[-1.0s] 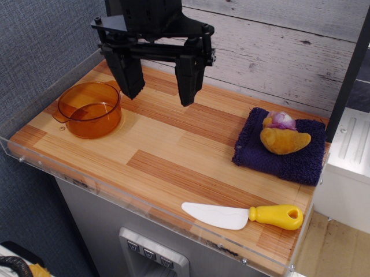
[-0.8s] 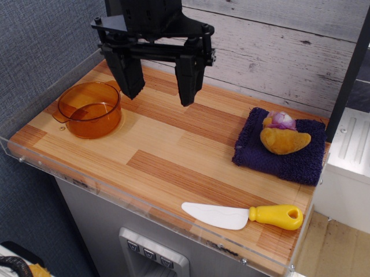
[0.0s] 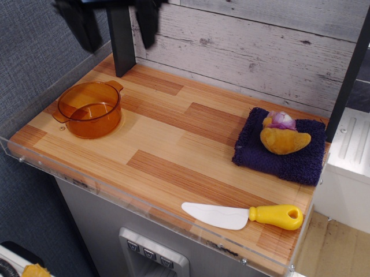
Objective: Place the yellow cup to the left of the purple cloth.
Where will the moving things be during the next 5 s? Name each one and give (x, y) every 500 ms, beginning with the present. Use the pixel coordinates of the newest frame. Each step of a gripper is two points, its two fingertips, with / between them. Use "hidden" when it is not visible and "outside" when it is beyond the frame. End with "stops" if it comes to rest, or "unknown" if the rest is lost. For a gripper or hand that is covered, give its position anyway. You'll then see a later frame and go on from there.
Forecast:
transparent orange pot: (89, 109) (89, 109) (89, 109) (89, 109) (94, 114) (94, 115) (95, 116) (95, 116) (95, 116) (95, 116) (91, 118)
black robot gripper: (92, 51)/(149, 47) (53, 43)/(107, 35) (34, 64)/(84, 56) (60, 98)/(104, 91) (75, 123)/(116, 116) (75, 127)/(115, 120) (75, 127)/(116, 120) (76, 104)/(118, 96) (91, 87)/(135, 81) (99, 105)/(141, 100) (94, 127)/(129, 124)

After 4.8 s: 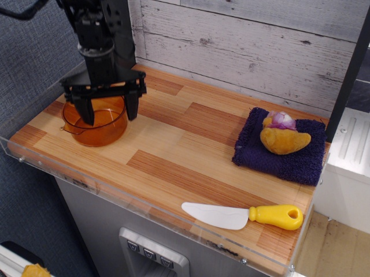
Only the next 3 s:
transparent orange pot: (95, 116) (86, 121) (76, 128) (70, 121) (77, 101) (113, 98) (154, 115)
black robot gripper: (90, 125)/(132, 119) (100, 132)/(124, 130) (103, 137)/(115, 137) (99, 128)/(109, 127) (107, 107)/(117, 105) (144, 105)/(153, 103) (184, 124)/(194, 123)

